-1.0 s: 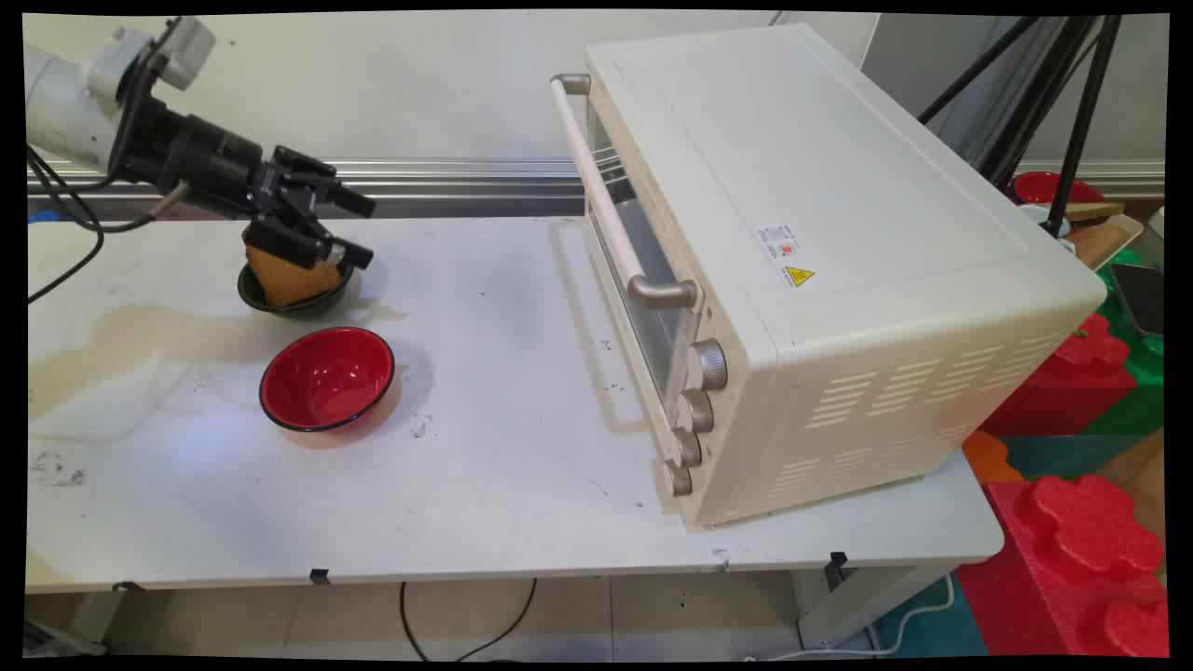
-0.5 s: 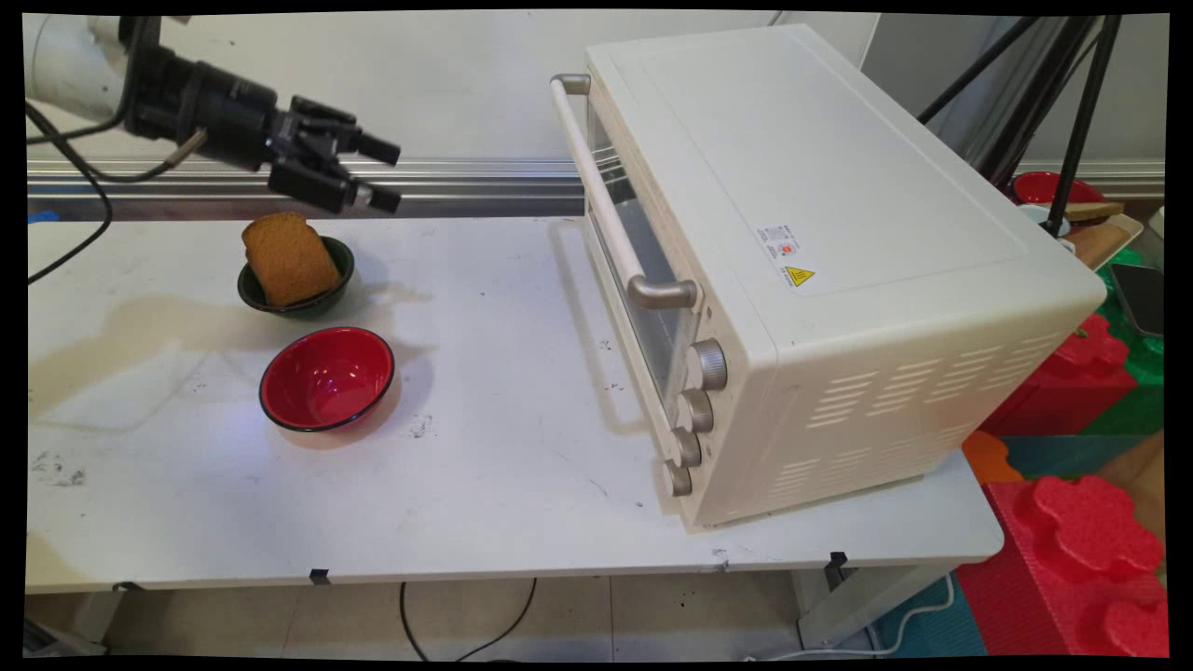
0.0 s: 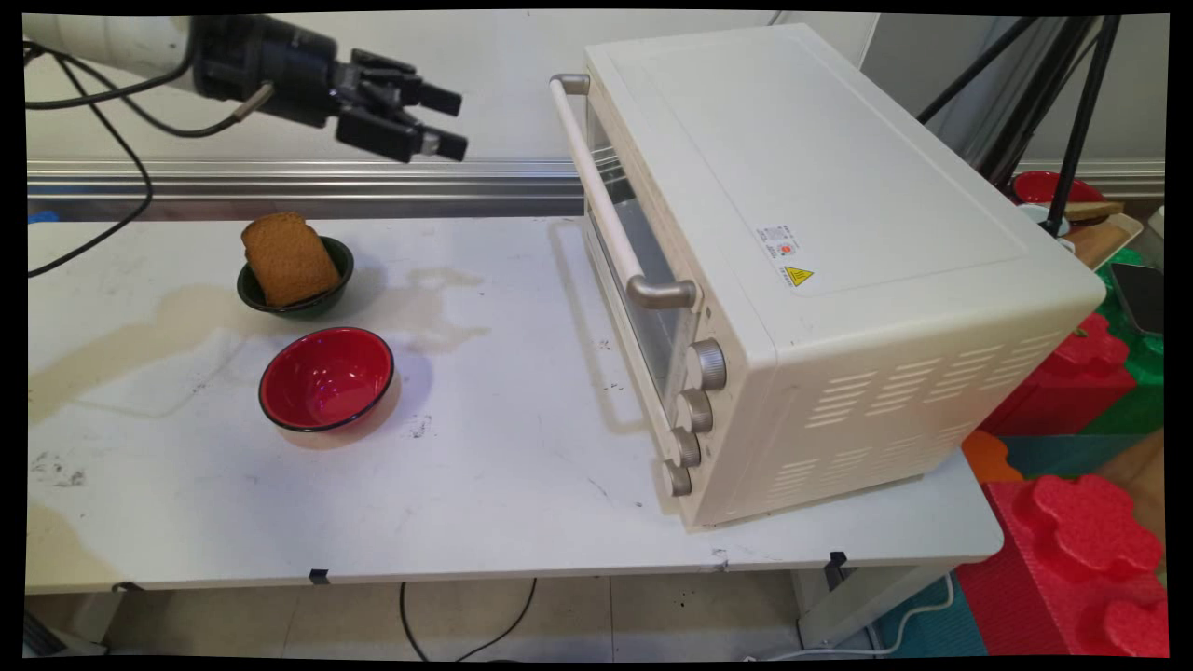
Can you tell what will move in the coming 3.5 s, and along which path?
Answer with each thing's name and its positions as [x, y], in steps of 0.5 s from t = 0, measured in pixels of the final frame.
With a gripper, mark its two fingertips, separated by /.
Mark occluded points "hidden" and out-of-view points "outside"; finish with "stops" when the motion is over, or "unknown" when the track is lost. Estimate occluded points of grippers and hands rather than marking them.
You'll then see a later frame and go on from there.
glass oven door with handle: [628, 250] [628, 250] [628, 250] [628, 250] [626, 251] [611, 256] [579, 273] [546, 291]
black robot gripper: [464, 149]/[459, 104] [518, 136]/[515, 106] [571, 123]/[570, 107] [608, 131]/[610, 122] [613, 150]/[615, 142] [587, 175]/[589, 167] [528, 222]/[530, 215] [477, 265]/[479, 257]

